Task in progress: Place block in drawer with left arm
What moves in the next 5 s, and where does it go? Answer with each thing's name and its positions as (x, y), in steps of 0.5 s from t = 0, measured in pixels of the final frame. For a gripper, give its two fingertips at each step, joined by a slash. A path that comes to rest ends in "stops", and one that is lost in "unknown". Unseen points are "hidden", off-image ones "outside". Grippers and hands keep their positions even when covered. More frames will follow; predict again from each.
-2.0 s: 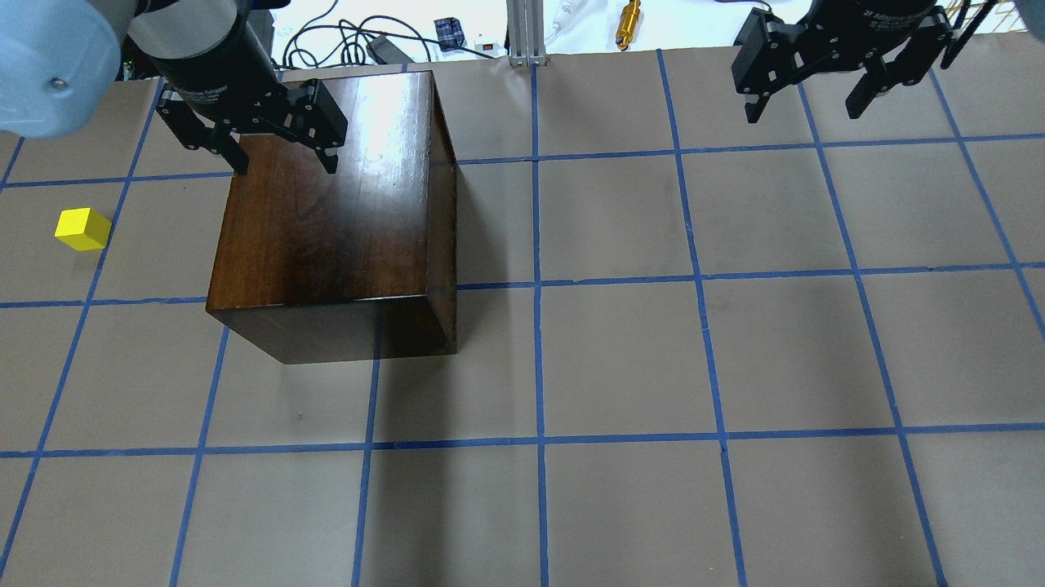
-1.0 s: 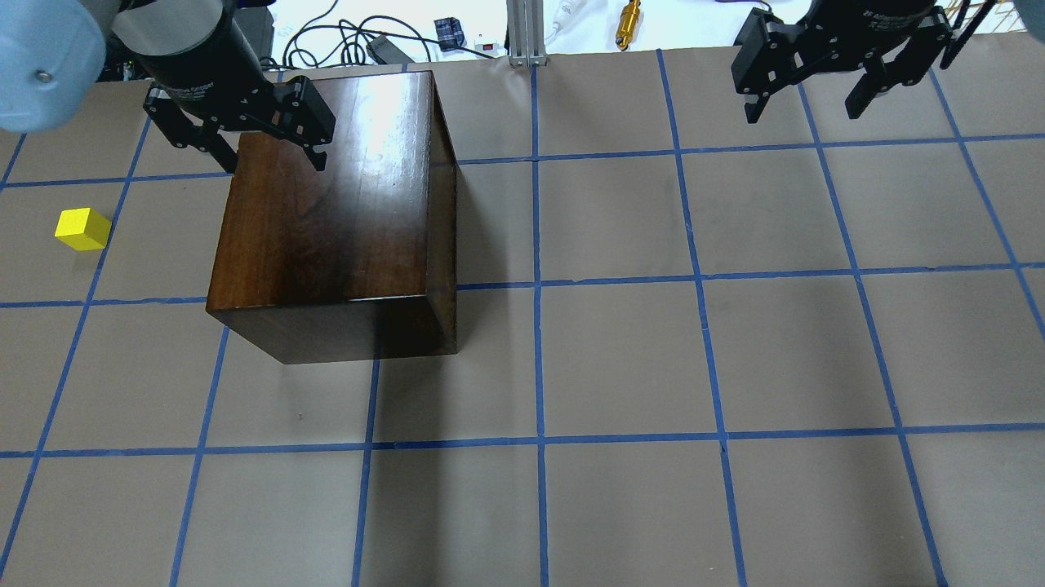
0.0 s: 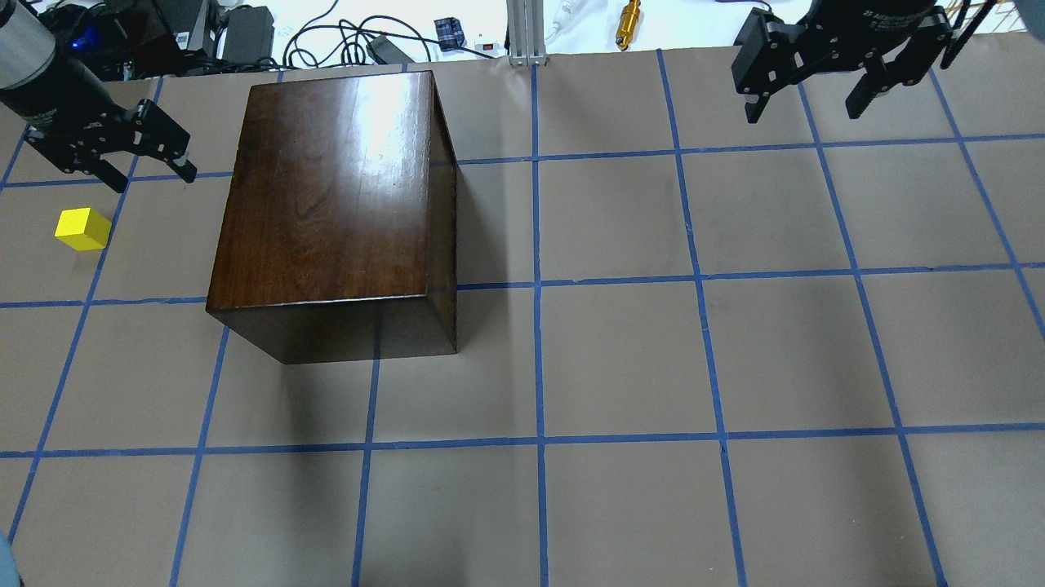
wooden drawer with metal handle: hidden hidden hidden hidden hidden hidden hidden hidden (300, 215) (285, 217) (265, 218)
robot's left gripper: (128, 186)/(192, 178) (147, 207)/(202, 198) (168, 221)/(218, 209) (179, 226)/(225, 212) (187, 231)/(232, 216) (194, 235)/(238, 220) (195, 237)/(237, 223) (196, 237)/(239, 222) (188, 234)/(232, 221) (167, 234)/(213, 222) (146, 237)/(192, 224)

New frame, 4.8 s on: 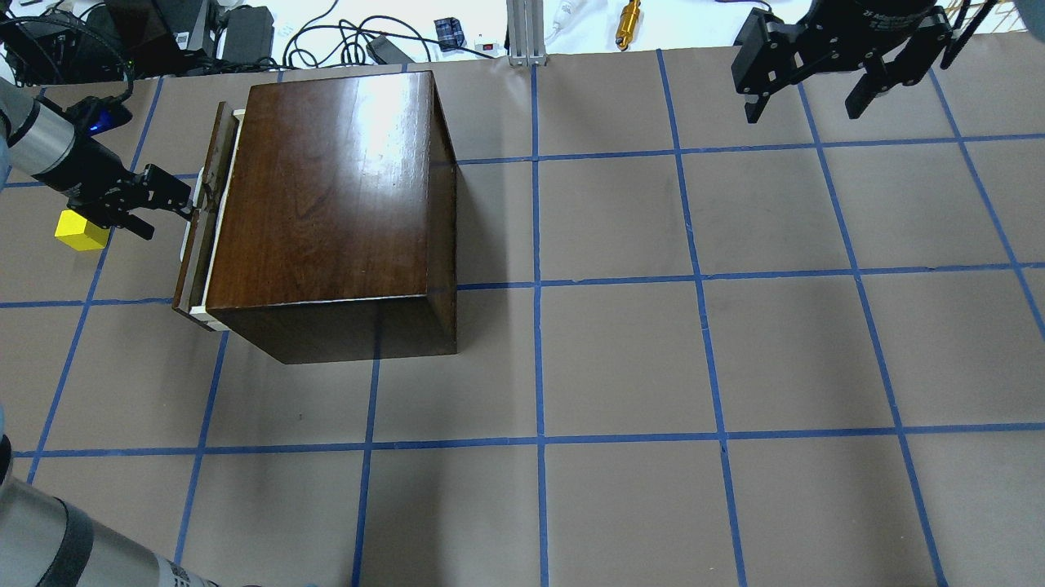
wooden drawer with metal handle: (274, 217) (253, 220) (232, 222) (225, 223) stops
robot's left gripper: (156, 235)/(202, 223) (133, 240)/(179, 226) (112, 247)/(158, 231) (99, 250)/(144, 234) (87, 239)/(133, 223) (46, 228)/(94, 224) (18, 219)/(57, 239) (23, 215)/(38, 253) (42, 209)/(37, 255) (56, 202)/(46, 248) (70, 200)/(59, 247)

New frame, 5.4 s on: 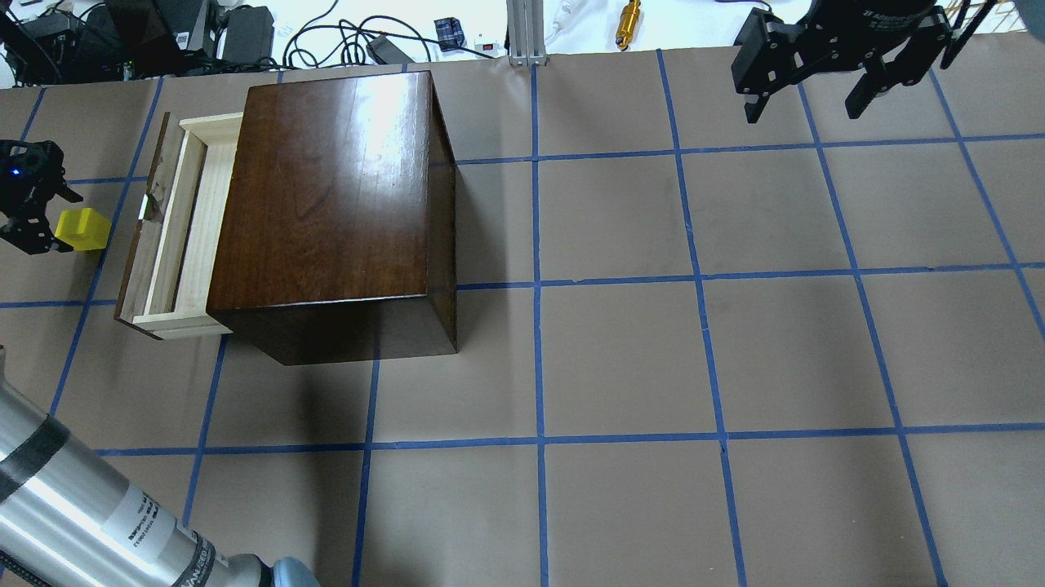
yellow block: (83, 228) (84, 228) (85, 228) (85, 228) (86, 225) (78, 219) (70, 193) (108, 187) (146, 180) (167, 185) (176, 198)
robot's left gripper: (79, 203)/(68, 249) (96, 214)/(86, 257) (93, 212)/(84, 252) (93, 211)/(85, 251) (97, 220)/(91, 247) (90, 215)/(84, 242) (77, 184)/(69, 211) (92, 159)/(82, 187) (150, 173)/(140, 202) (188, 188)/(177, 218) (191, 200)/(181, 230)

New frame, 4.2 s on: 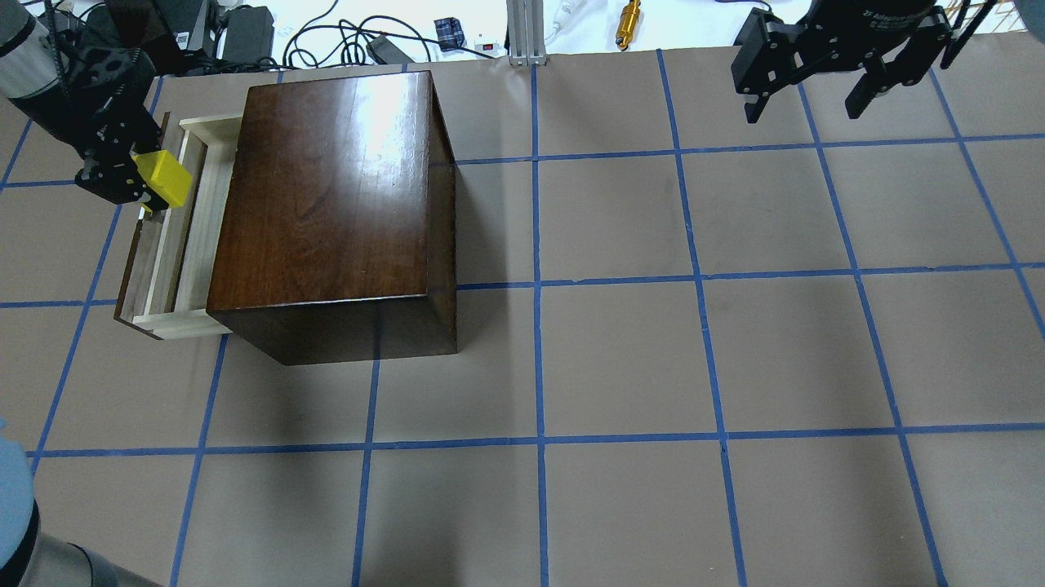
yellow block: (162, 178) (171, 190) (180, 203) (188, 214) (194, 219) stops
robot's left gripper: (172, 178)/(161, 208) (190, 195)/(179, 224) (194, 205)/(184, 234) (202, 216)/(193, 246) (205, 217)/(197, 246) (209, 222)/(200, 252) (204, 207)/(192, 253) (186, 165)/(185, 211) (214, 141)/(237, 184) (244, 169)/(300, 198) (243, 210)/(321, 223)

